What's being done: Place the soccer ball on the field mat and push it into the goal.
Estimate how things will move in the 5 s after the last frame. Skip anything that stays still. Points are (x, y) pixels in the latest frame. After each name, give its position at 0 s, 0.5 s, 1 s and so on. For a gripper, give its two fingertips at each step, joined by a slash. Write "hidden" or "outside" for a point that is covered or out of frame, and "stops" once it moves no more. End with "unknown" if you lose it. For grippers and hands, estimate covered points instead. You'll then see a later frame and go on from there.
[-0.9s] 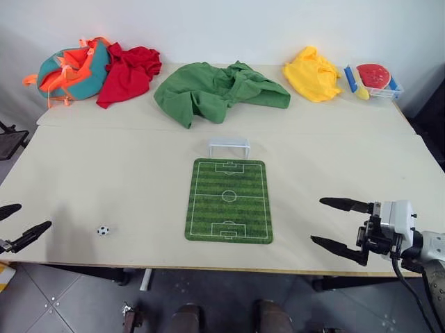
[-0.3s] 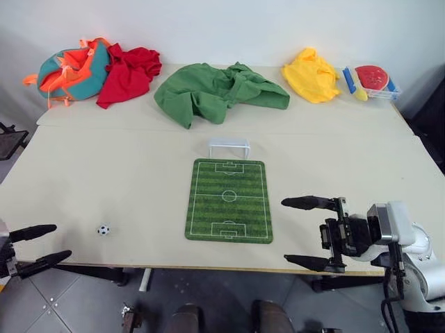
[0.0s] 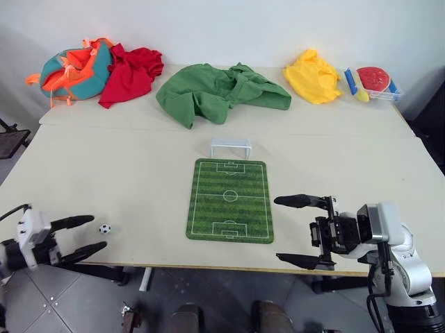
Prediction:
miniature soccer ball: (103, 230) (103, 230) (158, 205) (231, 222) (235, 226) (236, 229) (235, 231) (236, 231) (236, 231) (236, 197) (239, 160)
green soccer field mat: (229, 200) (229, 200) (234, 200) (234, 200) (234, 200) (235, 200) (235, 200) (235, 200) (235, 200) (237, 194) (237, 192)
left gripper: (95, 217)/(107, 243) (110, 223)/(114, 237) (166, 200)/(168, 212) (236, 216)/(238, 228) (240, 221)/(243, 233) (243, 222)/(245, 242) (218, 220)/(220, 242) (211, 262)/(211, 269) (239, 246)/(240, 251) (248, 203)/(249, 208) (199, 208)/(201, 213)
right gripper: (273, 200)/(275, 255) (284, 206)/(283, 255) (314, 200)/(309, 246) (346, 218)/(337, 259) (345, 218)/(333, 259) (341, 218)/(328, 258) (338, 221)/(326, 261) (343, 225)/(334, 269) (348, 232)/(341, 276) (353, 219)/(333, 251) (345, 206)/(320, 233)

